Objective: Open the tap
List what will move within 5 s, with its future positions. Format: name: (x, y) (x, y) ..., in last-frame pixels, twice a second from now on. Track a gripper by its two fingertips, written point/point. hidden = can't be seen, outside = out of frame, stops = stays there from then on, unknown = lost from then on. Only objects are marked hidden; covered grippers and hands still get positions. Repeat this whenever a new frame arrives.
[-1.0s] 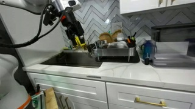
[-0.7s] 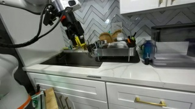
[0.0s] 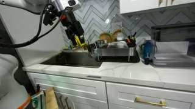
gripper: (83, 43)/(77, 46) (83, 43)/(77, 46) (83, 43)/(77, 46) (83, 43)/(77, 46) (83, 43)/(77, 46) (91, 37)/(84, 39) (97, 34)/(89, 34) (94, 34)/(86, 33) (94, 35)/(86, 33) (93, 36)/(85, 34) (93, 38)/(86, 36)

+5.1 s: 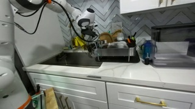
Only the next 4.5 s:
gripper: (92, 39)/(85, 37) (93, 41)/(86, 40) (94, 41)/(87, 40) (94, 42)/(88, 41) (95, 41)/(88, 41) (96, 41)/(89, 41) (96, 39)/(90, 39) (92, 33)/(85, 32) (87, 32)/(79, 30) (87, 33)/(79, 32)

